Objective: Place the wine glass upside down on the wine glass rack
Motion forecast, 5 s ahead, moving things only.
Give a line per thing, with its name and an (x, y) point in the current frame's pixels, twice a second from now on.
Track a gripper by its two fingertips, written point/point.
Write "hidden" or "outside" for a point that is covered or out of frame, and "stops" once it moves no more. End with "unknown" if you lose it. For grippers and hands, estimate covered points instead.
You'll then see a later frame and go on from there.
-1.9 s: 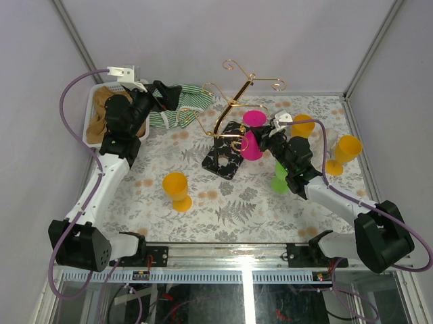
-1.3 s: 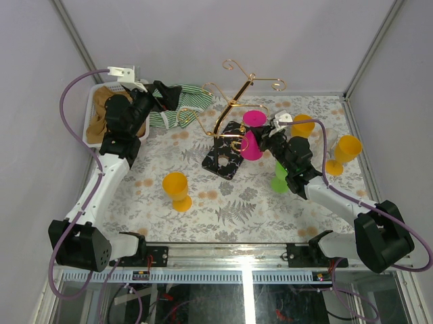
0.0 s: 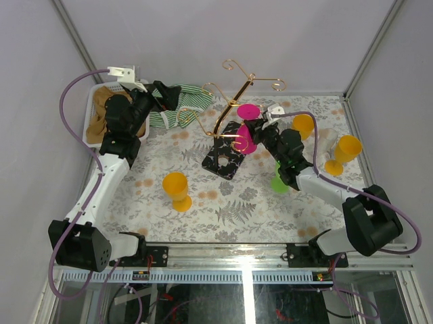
pink wine glass: (246, 130) (249, 127) (252, 124) (256, 123) (260, 124) (264, 125) (267, 127) (266, 129) (266, 131) stops
robot's right gripper: (247, 119)/(247, 119) (250, 115)/(250, 115) (254, 112)/(254, 112) (257, 111)/(258, 111) (262, 111)/(262, 111) (268, 113)/(268, 113) (270, 116)/(270, 116) (268, 117)/(268, 117) (268, 120)/(268, 120) (267, 123)/(267, 123) (257, 129)/(267, 126)

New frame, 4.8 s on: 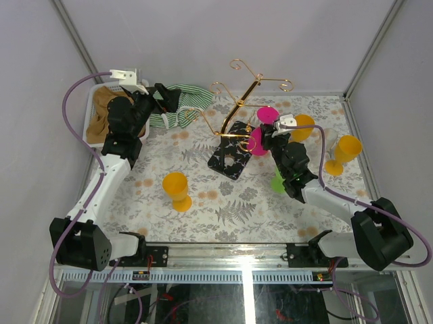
yellow wine glass: (177, 190) (177, 190) (177, 190) (177, 190) (177, 190) (177, 190) (178, 189) (181, 186) (158, 158) (144, 93) (169, 69)
robot's left gripper: (157, 87)/(180, 88) (155, 87)/(179, 88) (151, 93)/(175, 92) (142, 111)/(166, 108) (139, 139)/(164, 133) (150, 172)/(174, 166) (159, 187)/(174, 184) (168, 185)/(168, 185) (146, 158)/(146, 158) (129, 97)/(130, 97) (154, 79)/(154, 79)
robot's right gripper: (261, 124)/(266, 123) (262, 139)/(277, 134) (275, 144)/(292, 140) (298, 124)/(320, 125) (297, 111)/(322, 112) (296, 106)/(322, 107) (294, 106)/(321, 107) (295, 105)/(323, 106) (291, 104)/(320, 103) (274, 88)/(304, 84) (243, 76)/(265, 70)

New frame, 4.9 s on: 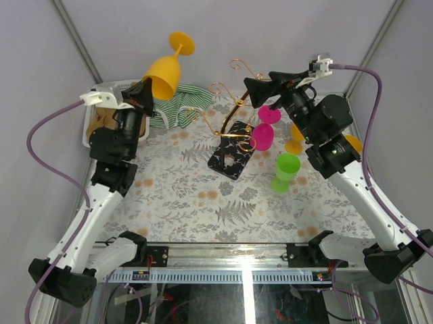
yellow wine glass: (168, 69) (179, 69) (191, 70) (198, 72) (205, 75) (206, 74) (219, 72) (234, 71) (256, 84) (281, 101) (295, 113)
robot's left gripper: (151, 77)/(151, 77) (163, 78)/(163, 78) (173, 79)/(174, 80) (185, 83)/(185, 83) (190, 84)/(190, 84) (191, 81)/(191, 81) (186, 80)/(194, 83) (176, 90)/(188, 94) (169, 96)/(185, 99) (160, 93)/(188, 97) (160, 93)/(188, 97)
robot's right gripper: (246, 78)/(270, 72) (222, 73)/(231, 72) (221, 66)/(222, 65) (217, 58)/(217, 57) (214, 57)/(214, 57) (215, 55)/(215, 55) (214, 57)/(215, 56) (239, 51)/(240, 51) (286, 59)/(289, 60) (303, 80)/(306, 80) (297, 98)/(300, 98)

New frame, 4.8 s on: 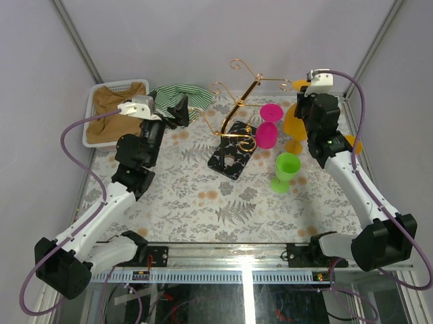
yellow wine glass: (297, 113) (290, 112) (284, 110) (284, 111) (283, 113) (282, 112) (280, 111) (276, 108) (274, 104) (277, 102) (280, 101)
robot's right gripper: (299, 96)/(302, 96) (290, 95)/(293, 95) (284, 95)/(287, 95) (281, 103)/(284, 102) (283, 101)/(286, 101) (281, 102)/(284, 101) (281, 99)/(283, 99) (277, 97)/(279, 96) (275, 92)/(277, 91) (276, 90)/(278, 89) (283, 88)/(285, 87)

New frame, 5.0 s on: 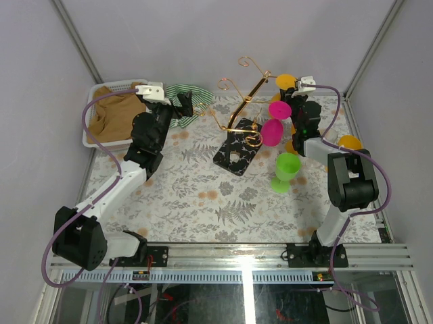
yellow wine glass: (281, 101) (281, 100) (283, 100) (284, 101) (287, 105) (288, 108) (287, 107) (290, 106) (297, 106) (308, 106) (305, 89)
robot's left gripper: (164, 88)/(191, 91) (164, 88)/(191, 91) (164, 88)/(191, 90) (164, 88)/(191, 90) (164, 88)/(191, 90) (164, 88)/(191, 90) (164, 88)/(191, 90) (163, 87)/(190, 89) (161, 87)/(188, 89) (164, 82)/(191, 86) (165, 70)/(192, 73)
robot's right gripper: (283, 88)/(285, 87) (284, 88)/(291, 87) (287, 88)/(287, 88) (287, 88)/(287, 88) (290, 94)/(290, 94) (288, 96)/(289, 96) (290, 94)/(290, 94) (295, 93)/(295, 93) (297, 92)/(297, 92) (311, 91)/(311, 91) (317, 69)/(317, 69)

